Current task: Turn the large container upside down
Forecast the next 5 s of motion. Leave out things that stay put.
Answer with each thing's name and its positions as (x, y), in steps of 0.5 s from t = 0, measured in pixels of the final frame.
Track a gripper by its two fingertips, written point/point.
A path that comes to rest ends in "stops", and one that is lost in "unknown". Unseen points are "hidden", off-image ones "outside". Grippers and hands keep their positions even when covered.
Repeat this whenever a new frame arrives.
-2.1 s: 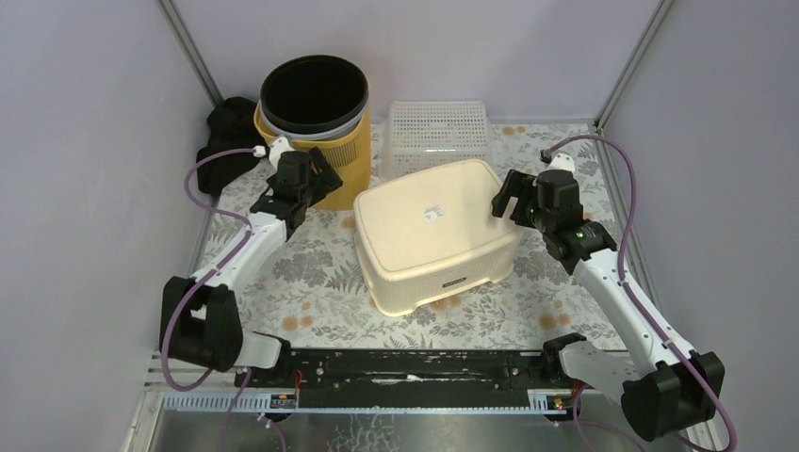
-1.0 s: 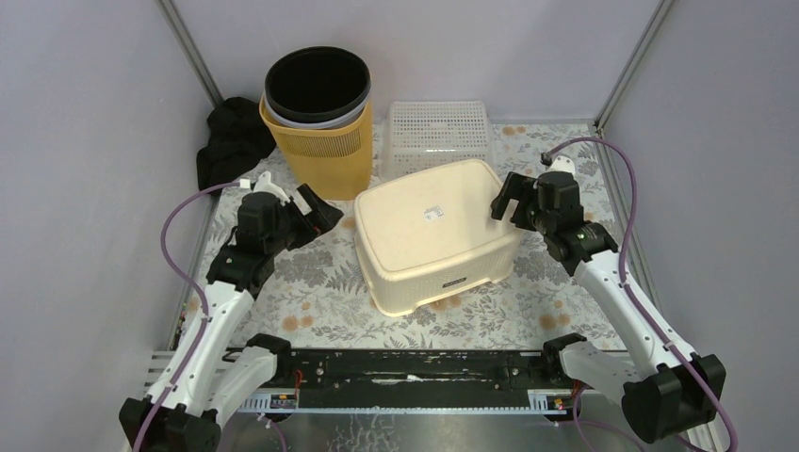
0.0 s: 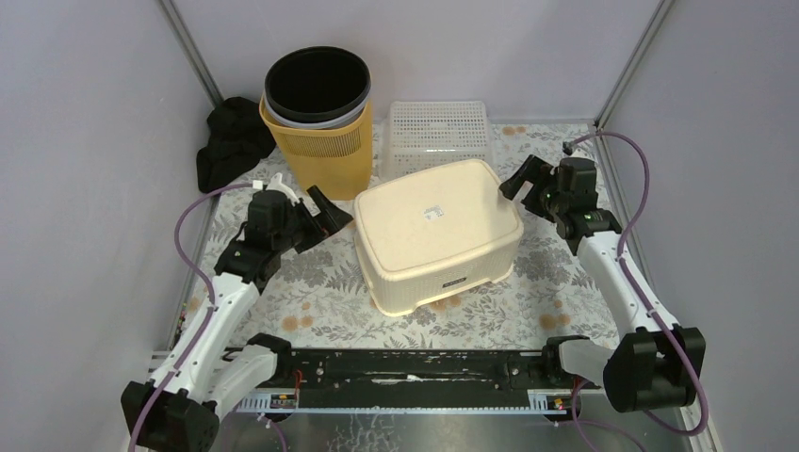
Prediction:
large cream perforated basket: (437, 236) (433, 237) (416, 241) (401, 242) stops
robot's left gripper: (325, 232)/(352, 216) (345, 235)/(372, 221) (340, 223)/(369, 209) (321, 211)/(352, 196) (319, 201)/(349, 184) (318, 204)/(346, 187) (322, 203)/(347, 185) (327, 198)/(350, 180) (340, 177)/(360, 163) (311, 207)/(335, 189) (303, 230)/(326, 209)
robot's right gripper: (503, 186)/(531, 202) (484, 193)/(506, 206) (476, 213)/(495, 224) (459, 234)/(480, 245) (469, 205)/(489, 218) (471, 189)/(487, 205) (466, 180)/(478, 197) (466, 178)/(476, 196) (443, 171)/(451, 182) (500, 181)/(514, 199) (490, 240)/(496, 261)

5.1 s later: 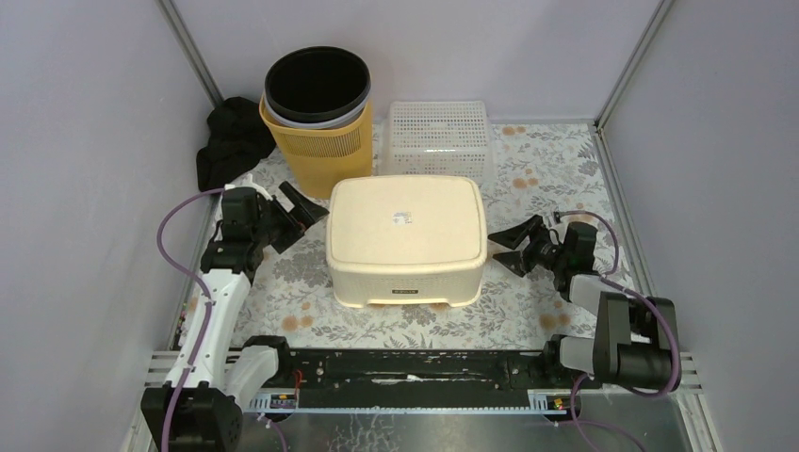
large cream perforated basket: (407, 241) (407, 241) (391, 237) (399, 222) (431, 204) (467, 192) (466, 203) (457, 210) (473, 204) (502, 204) (553, 223)
robot's left gripper: (303, 230)/(326, 209) (305, 232)/(329, 210) (314, 227)/(338, 207) (317, 216)/(342, 197) (345, 218)/(369, 201) (401, 243)/(428, 232) (424, 292)/(454, 288) (398, 311)/(430, 309) (370, 319)/(400, 312) (366, 317)/(399, 310) (377, 307)/(409, 300)
robot's right gripper: (489, 236)/(493, 255) (484, 234)/(482, 251) (467, 231)/(464, 247) (470, 202)/(464, 215) (477, 168)/(483, 179) (474, 159)/(489, 162) (443, 177)/(465, 171) (410, 215)/(436, 199) (413, 246)/(439, 228) (423, 267)/(455, 243) (469, 268)/(503, 249)

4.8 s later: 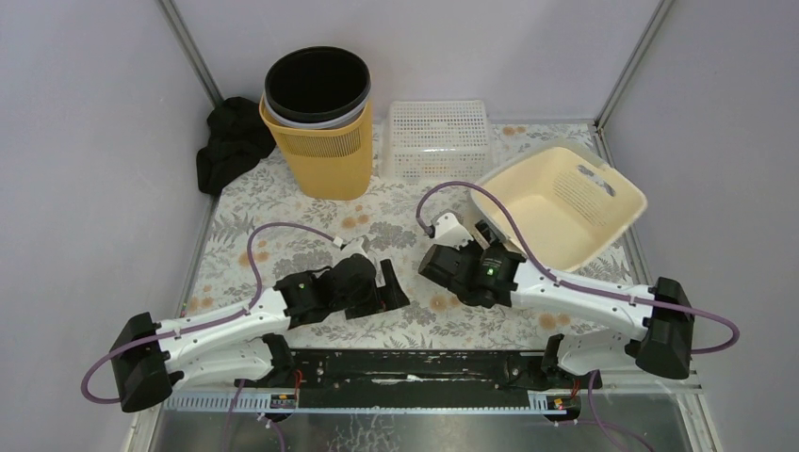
large cream perforated basket: (553, 218) (551, 227) (545, 224) (549, 226) (547, 226) (535, 227) (511, 222) (485, 213) (467, 210) stops
robot's left gripper: (375, 310)/(408, 303) (378, 304)/(410, 297) (385, 296)/(416, 289) (404, 296)/(435, 290) (392, 283)/(422, 276) (370, 288)/(398, 280) (367, 289)/(396, 280) (371, 285)/(402, 277) (373, 279)/(405, 270) (373, 271)/(407, 265) (366, 266)/(400, 260)
robot's right gripper: (463, 268)/(497, 248) (456, 262)/(487, 241) (442, 237)/(479, 219) (438, 233)/(478, 213) (450, 226)/(488, 215) (445, 232)/(459, 227) (424, 225)/(432, 223) (368, 195)/(392, 195) (424, 164)/(456, 164) (471, 197)/(506, 204) (475, 229)/(508, 246)

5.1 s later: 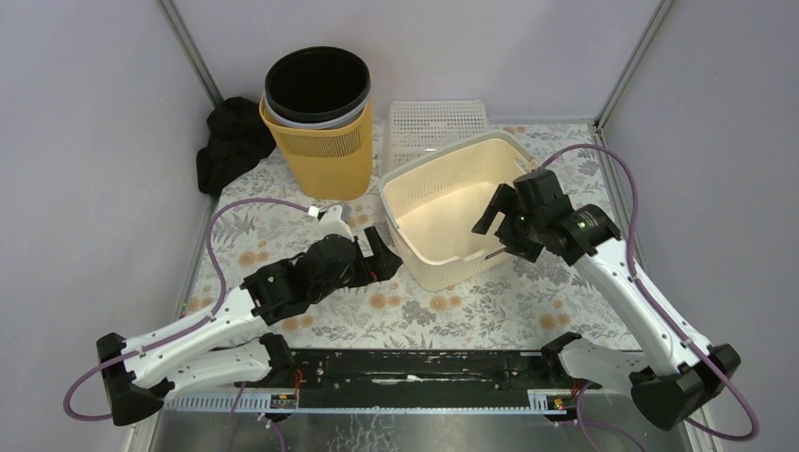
large cream perforated basket: (464, 210) (464, 210) (449, 216) (459, 204) (482, 183) (484, 204) (458, 238) (447, 247) stops
robot's left gripper: (366, 266)/(399, 260) (363, 265)/(396, 258) (362, 266)/(395, 259) (360, 266)/(393, 260) (373, 237)/(408, 233) (385, 230)/(420, 225) (390, 248)/(423, 243) (378, 267)/(411, 262) (364, 273)/(396, 267) (364, 268)/(383, 264) (366, 268)/(371, 267)
robot's right gripper: (475, 229)/(507, 248) (476, 235)/(503, 258) (491, 252)/(493, 253) (507, 230)/(510, 231) (543, 192)/(547, 192) (542, 198)/(546, 198) (517, 224)/(520, 223) (491, 224)/(496, 222) (490, 221)/(493, 219) stops

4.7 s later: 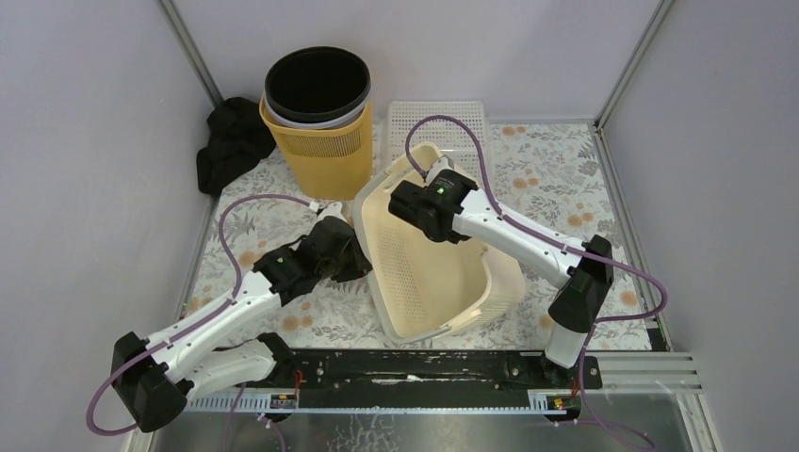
large cream perforated basket: (439, 246) (443, 246) (444, 248) (446, 251) (431, 259) (431, 260) (431, 260) (439, 261) (447, 261) stops
robot's left gripper: (366, 268)/(372, 267) (371, 268)/(376, 267) (376, 274)/(381, 273) (380, 277)/(389, 275) (362, 285)/(388, 280) (356, 280)/(383, 274) (357, 283)/(383, 277) (375, 271)/(400, 266) (397, 262)/(422, 259) (390, 266)/(419, 263) (380, 282)/(394, 280)
robot's right gripper: (488, 221)/(491, 220) (482, 220)/(488, 216) (463, 223)/(475, 217) (448, 227)/(465, 218) (401, 248)/(431, 232) (417, 226)/(452, 214) (479, 192)/(514, 196) (474, 218)/(502, 223) (476, 237)/(503, 242) stops

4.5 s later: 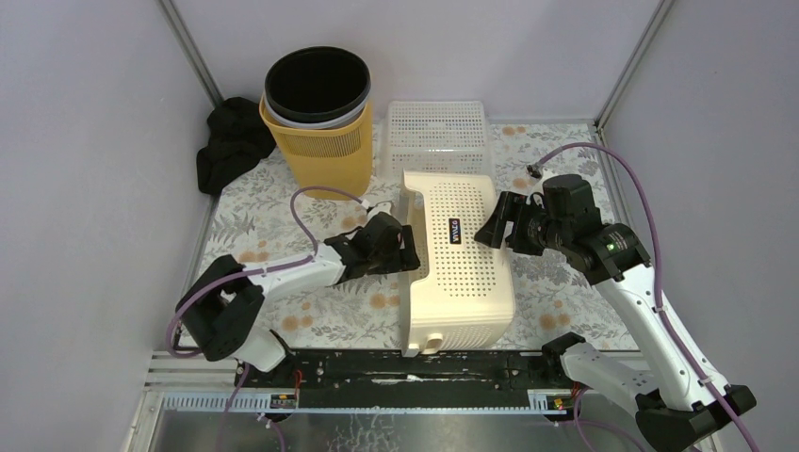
large cream perforated basket: (456, 262) (450, 261) (444, 259) (429, 257) (409, 257) (401, 262) (411, 265) stops
robot's left gripper: (390, 266)/(418, 263) (381, 282)/(393, 280) (390, 274)/(397, 273) (396, 268)/(402, 267) (384, 277)/(394, 276) (358, 286)/(370, 285) (354, 288)/(372, 288) (344, 273)/(370, 270) (333, 236)/(368, 229) (351, 230)/(385, 226) (389, 250)/(411, 247)
robot's right gripper: (476, 236)/(503, 242) (475, 234)/(501, 240) (471, 228)/(496, 234) (455, 221)/(477, 227) (427, 228)/(449, 231) (422, 232)/(441, 233) (436, 240)/(458, 242) (440, 244)/(470, 245) (441, 243)/(475, 244) stops

